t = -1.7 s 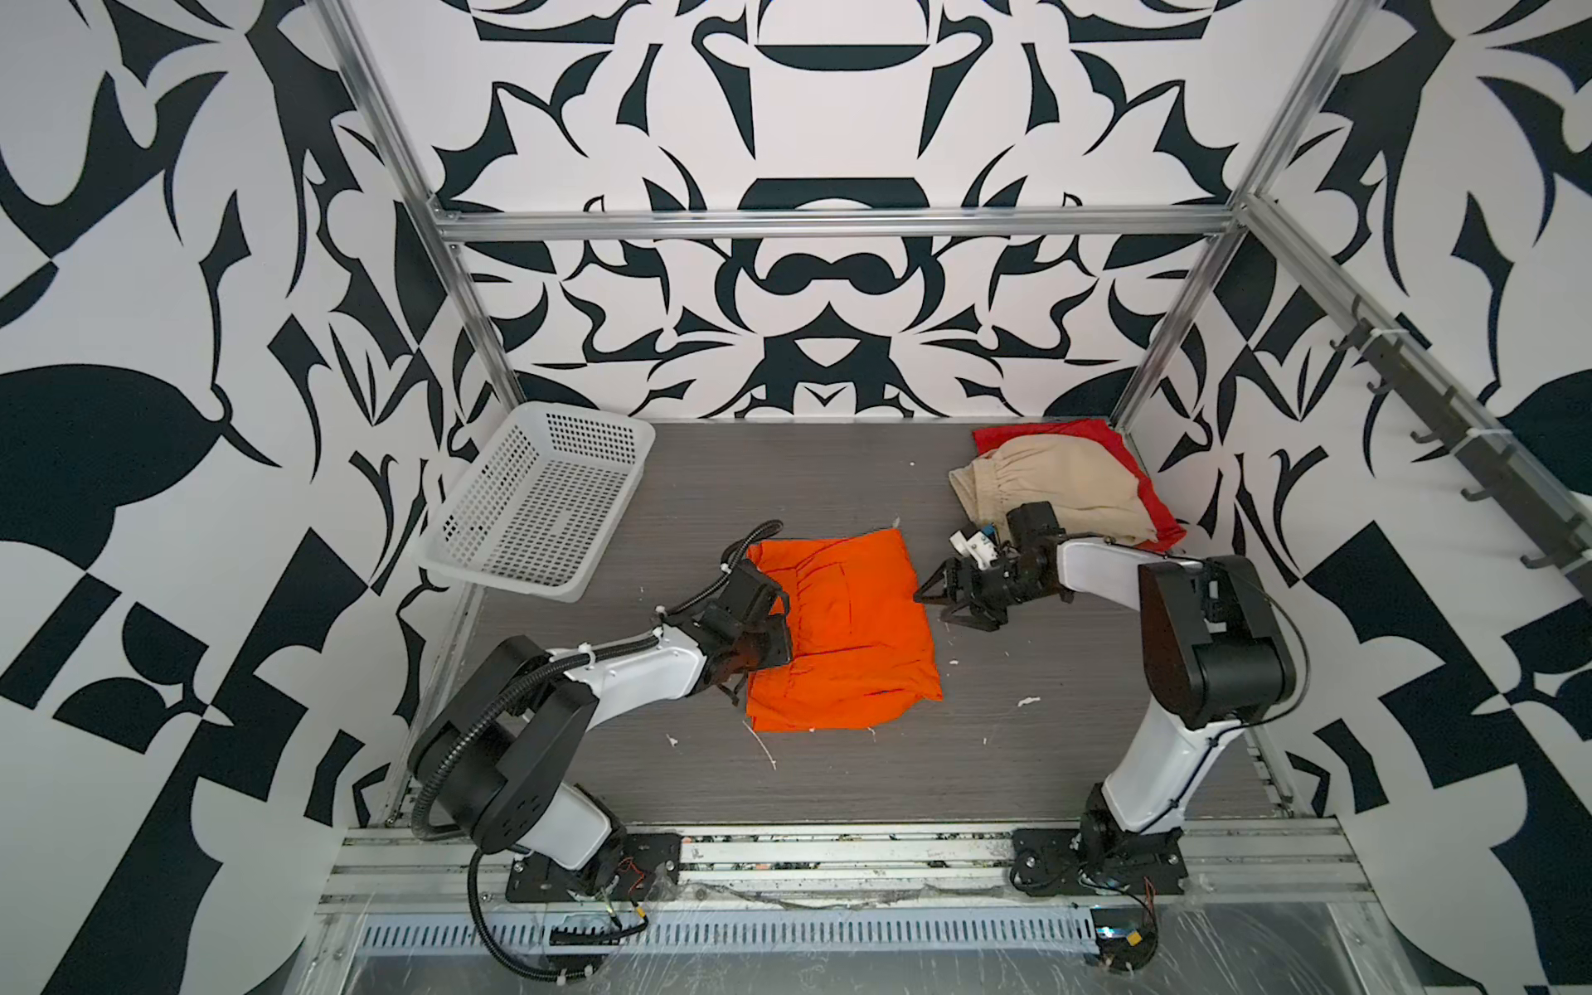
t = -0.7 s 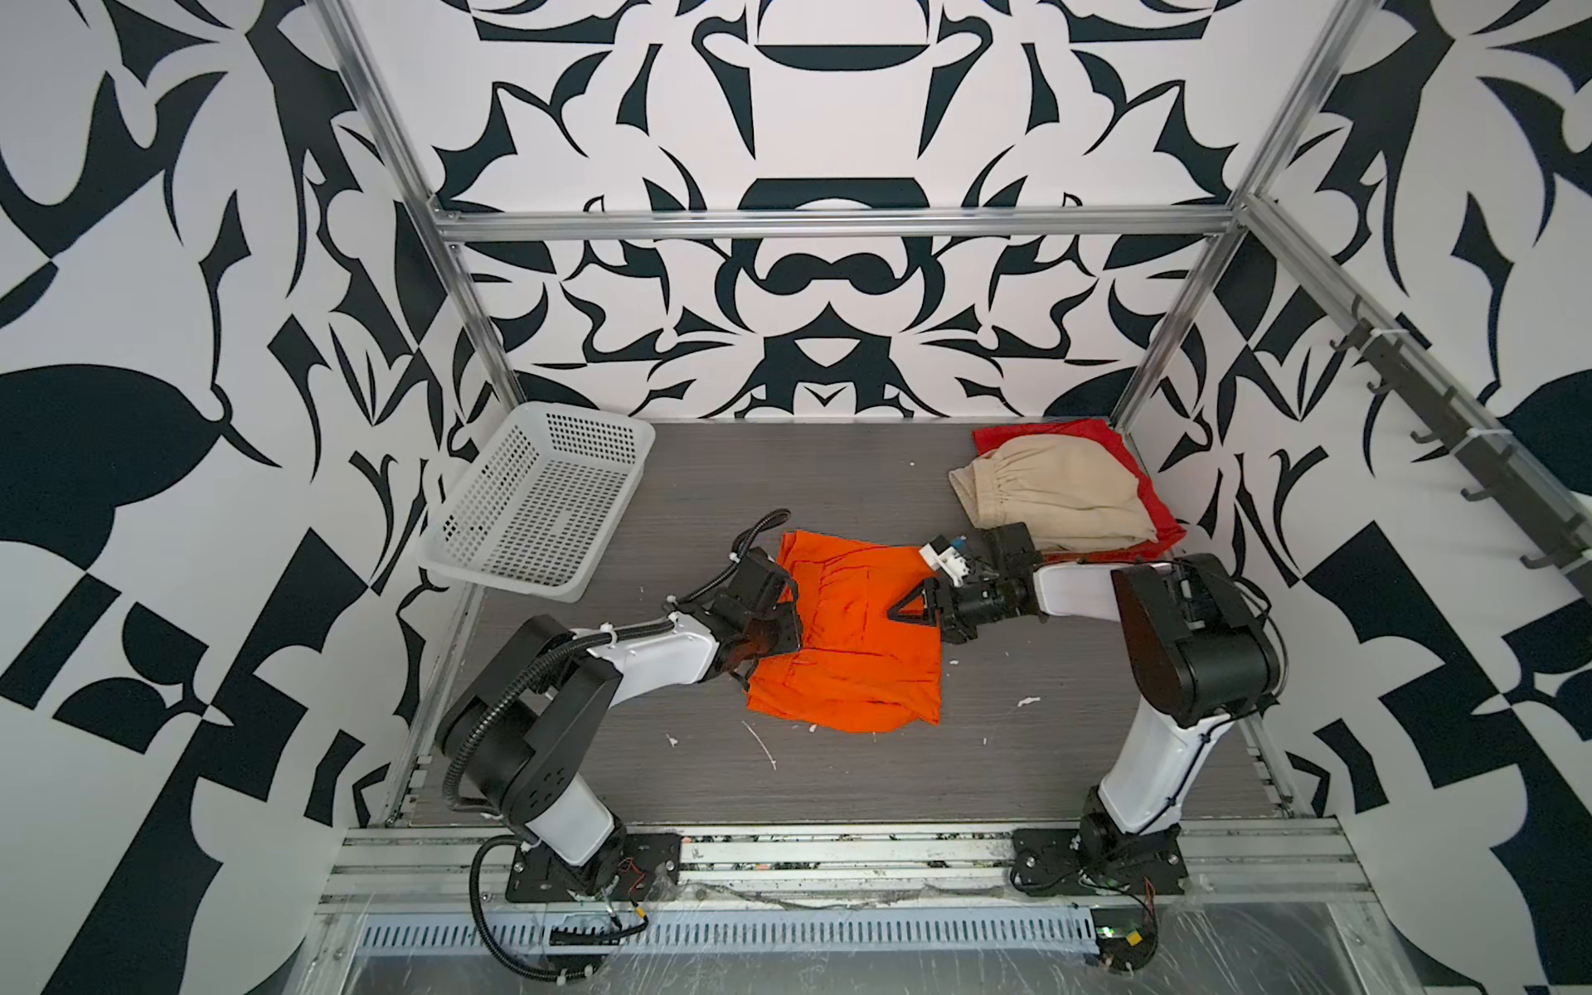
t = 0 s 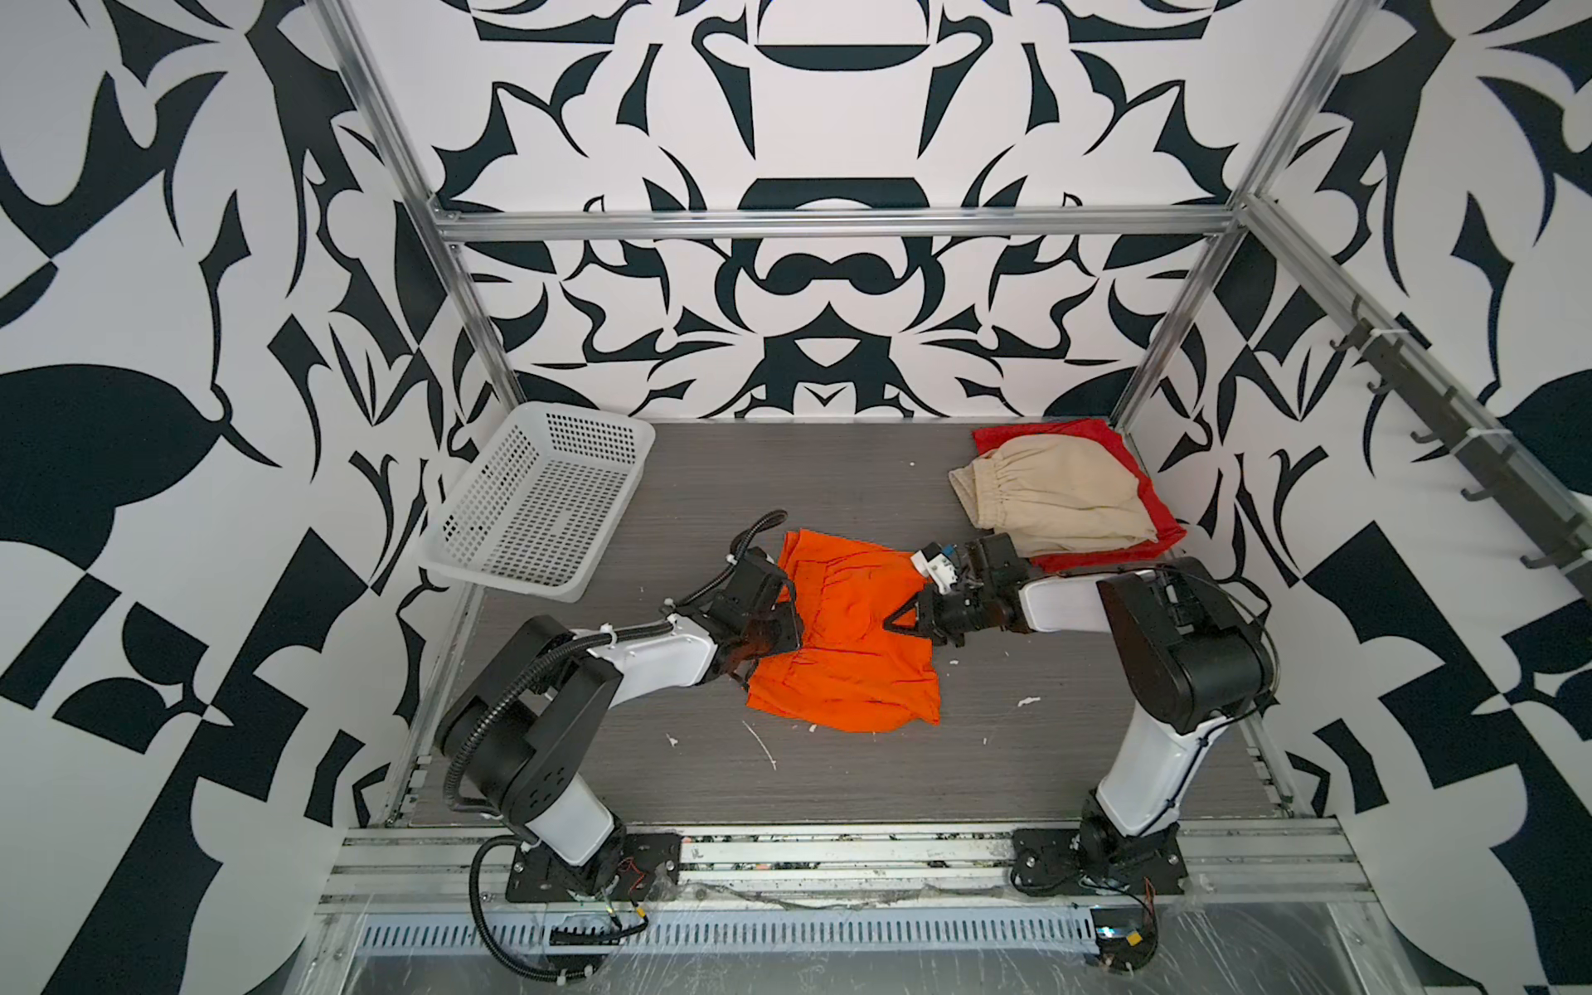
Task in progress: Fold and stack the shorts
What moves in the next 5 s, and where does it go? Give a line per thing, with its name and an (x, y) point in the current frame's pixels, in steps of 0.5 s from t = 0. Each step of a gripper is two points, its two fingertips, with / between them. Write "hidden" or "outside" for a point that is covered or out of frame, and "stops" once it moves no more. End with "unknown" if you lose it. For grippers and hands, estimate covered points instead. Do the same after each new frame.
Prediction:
orange shorts: (848, 632) (900, 582) (940, 540) (958, 483) (965, 470) (997, 458) (1019, 456) (1035, 461) (1050, 466) (1053, 479) (1057, 485)
robot's left gripper: (785, 632)/(804, 627) (783, 620)/(805, 616) (766, 611)/(790, 606) (761, 597)/(786, 593) (754, 595)/(780, 591) (753, 592)/(779, 589) (755, 585)/(781, 582) (758, 577)/(784, 573) (765, 569)/(792, 565) stops
robot's right gripper: (884, 626)/(888, 629) (921, 553)/(921, 553) (955, 492)/(956, 492) (961, 442)/(961, 442) (967, 429)/(967, 429) (1002, 418)/(1002, 417) (1043, 407)/(1043, 407) (1059, 426)/(1060, 426) (1084, 421)/(1085, 421) (1092, 444)/(1092, 444) (1100, 449)/(1133, 449)

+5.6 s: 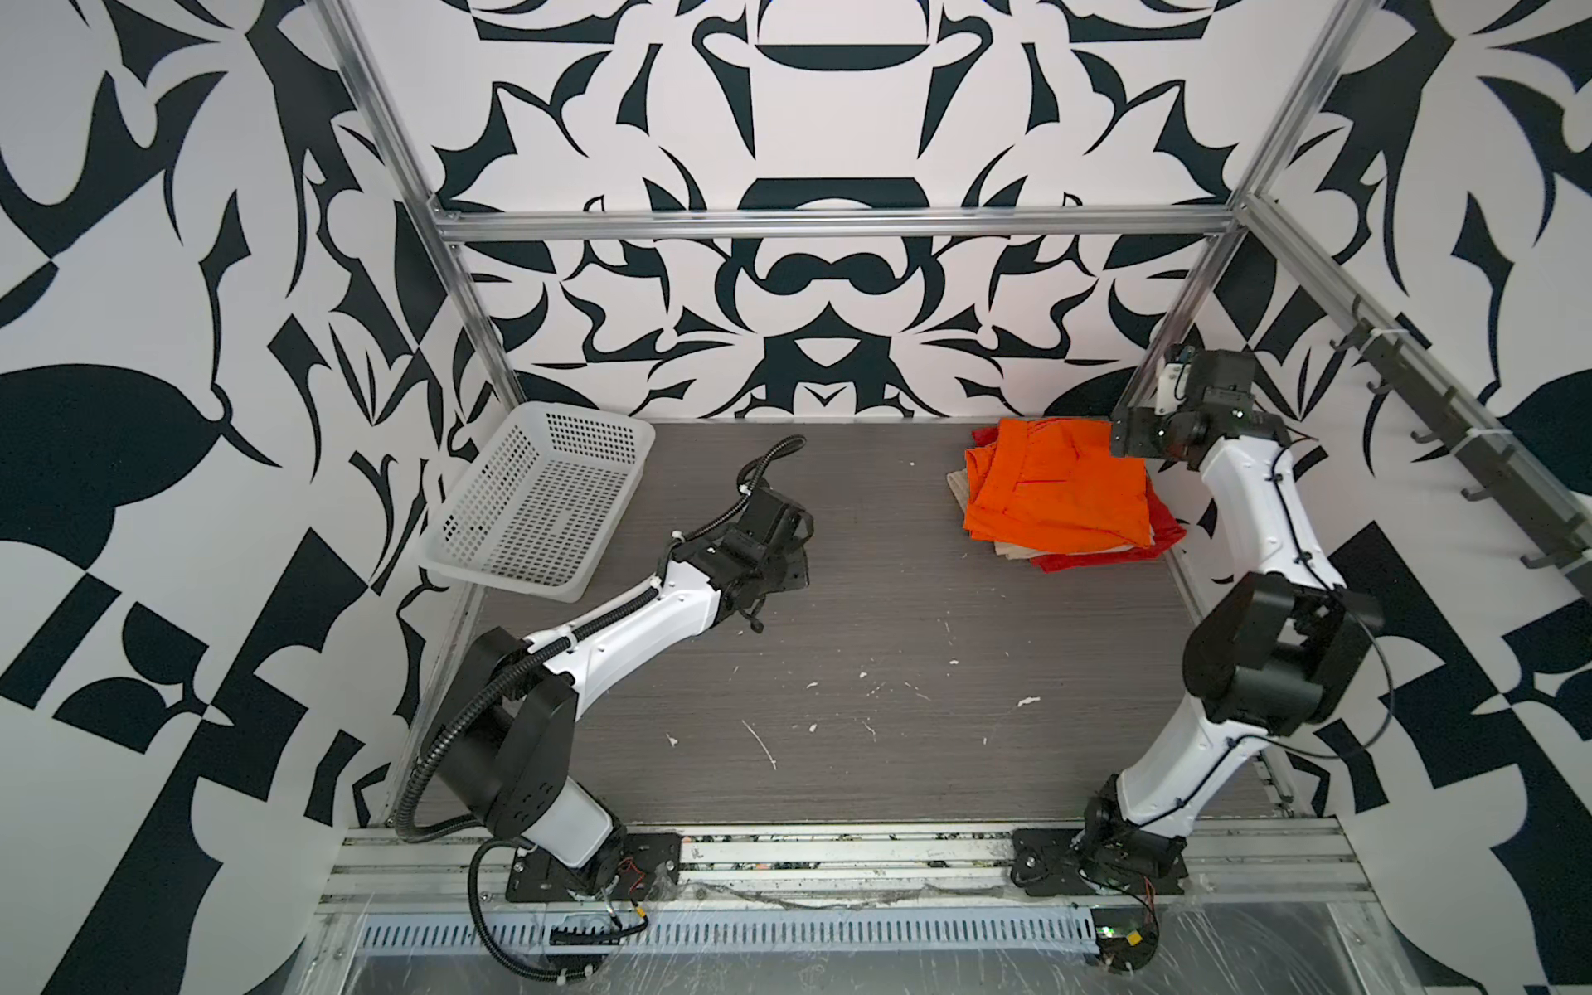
robot's left gripper: (773, 563)/(799, 559) (770, 567)/(796, 563) (760, 575)/(786, 571) (707, 567)/(753, 554) (622, 587)/(686, 564) (558, 614)/(626, 590) (566, 609)/(632, 591) (563, 586)/(628, 571) (562, 572)/(624, 555) stops
robot's right gripper: (1110, 428)/(1173, 431) (936, 477)/(982, 469) (945, 497)/(992, 493) (982, 457)/(1036, 453) (982, 573)/(1043, 570) (1001, 605)/(1063, 603) (993, 585)/(1054, 581) stops

